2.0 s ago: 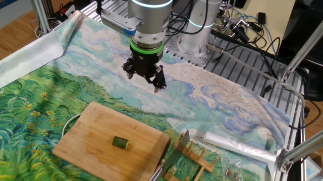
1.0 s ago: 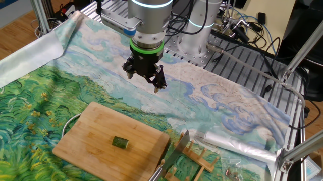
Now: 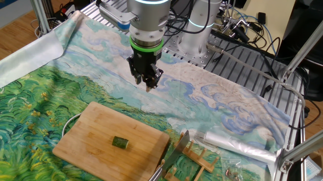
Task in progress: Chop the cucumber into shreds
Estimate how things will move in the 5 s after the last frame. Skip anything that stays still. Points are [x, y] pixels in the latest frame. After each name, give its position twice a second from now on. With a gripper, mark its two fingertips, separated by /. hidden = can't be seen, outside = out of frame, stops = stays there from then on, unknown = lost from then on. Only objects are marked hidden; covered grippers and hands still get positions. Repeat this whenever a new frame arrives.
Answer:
gripper: [148, 89]/[140, 82] [144, 87]/[144, 87] [145, 92]/[145, 92] [145, 104]/[145, 104] [145, 117]/[145, 117] [145, 124]/[145, 124] [145, 123]/[145, 123] [145, 123]/[145, 123] [145, 123]/[145, 123] [152, 132]/[151, 131] [168, 149]/[160, 141]

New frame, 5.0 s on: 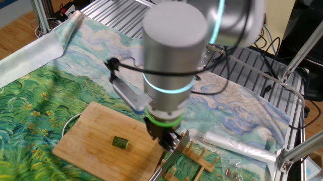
steel kitchen knife: [171, 158] [171, 158] [171, 158] [171, 158] [171, 158] [170, 158] [169, 159] [168, 159] [167, 159] [175, 161] [179, 160]
gripper: [164, 146]/[159, 141] [174, 153]/[165, 144] [175, 157]/[166, 149] [176, 161]/[168, 152] [176, 163]/[167, 155] [175, 164]/[167, 157] [172, 164]/[168, 160] [173, 165]/[168, 161] [172, 163]/[171, 162] [176, 163]/[175, 163] [182, 160]/[181, 160]

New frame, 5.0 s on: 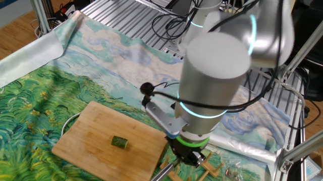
steel kitchen knife: [179, 160] [176, 153] [159, 152] [138, 150] [127, 152] [116, 155] [112, 155] [113, 152] [115, 150] stops
gripper: [183, 157]/[182, 157] [182, 144]/[182, 144] [163, 140]/[162, 139] [135, 145]/[134, 144] [123, 148]/[123, 147] [118, 152]/[118, 152] [119, 150]/[118, 150] [121, 147]/[120, 147] [122, 145]/[122, 145] stops

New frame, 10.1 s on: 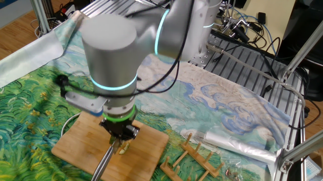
steel kitchen knife: [113, 147] [111, 144] [112, 146] [114, 148] [112, 144] [109, 143] [110, 143] [112, 145] [112, 145] [110, 142] [110, 141]
gripper: [122, 141]/[122, 141] [120, 137]/[120, 137] [121, 139]/[121, 138] [122, 141]/[122, 141] [122, 138]/[121, 137] [118, 135]/[118, 135] [119, 136]/[119, 135] [121, 140]/[121, 140] [120, 140]/[120, 140] [118, 134]/[117, 134] [118, 134]/[117, 133]

